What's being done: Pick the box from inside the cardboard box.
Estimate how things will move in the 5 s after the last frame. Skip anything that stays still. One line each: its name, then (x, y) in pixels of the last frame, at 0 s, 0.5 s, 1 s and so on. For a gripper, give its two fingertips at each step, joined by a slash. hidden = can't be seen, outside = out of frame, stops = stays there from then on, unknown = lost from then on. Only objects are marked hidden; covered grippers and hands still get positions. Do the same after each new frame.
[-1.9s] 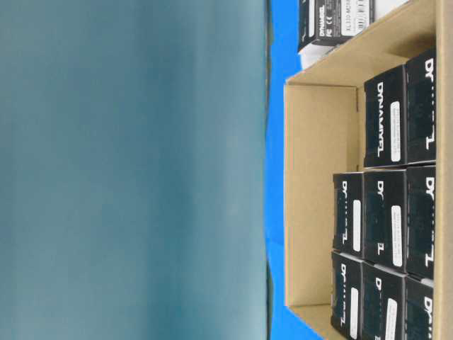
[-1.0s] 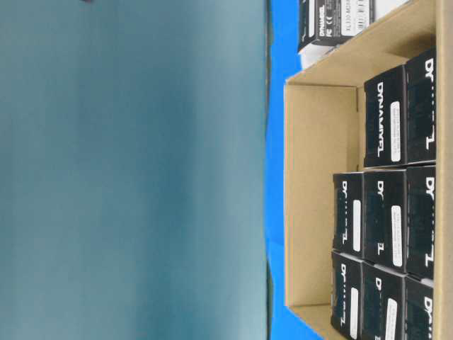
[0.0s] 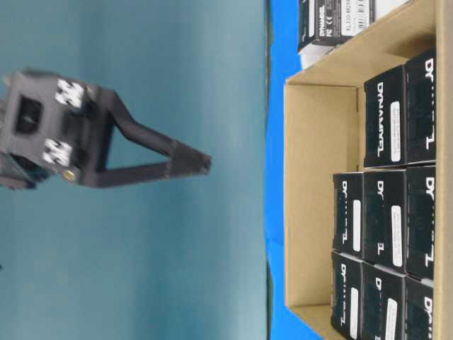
small black Dynamixel box: (371, 212) (371, 212) (371, 212) (371, 212) (371, 212) (371, 212) (368, 212) (363, 212) (362, 211) stops
robot's right gripper: (222, 171)/(221, 172) (263, 205)/(255, 207) (295, 232)/(269, 229) (334, 224)/(311, 215) (352, 230)/(327, 222) (376, 229)/(347, 221) (371, 232)/(344, 221) (359, 229)/(334, 220) (326, 234)/(309, 225) (355, 239)/(330, 231) (399, 235)/(363, 230)

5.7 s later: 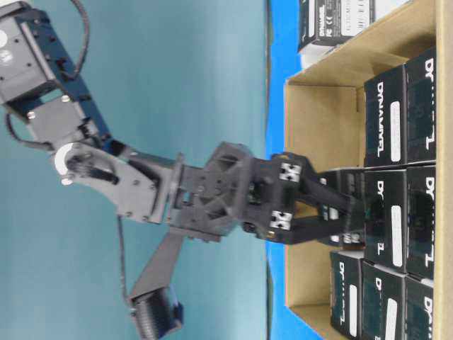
small black Dynamixel box: (356, 208) (216, 181) (122, 86) (173, 1) hidden hidden hidden hidden hidden hidden hidden
robot's right gripper: (394, 234)/(369, 231) (246, 212)/(244, 212) (146, 107)/(158, 120) outside outside outside outside outside outside outside unknown

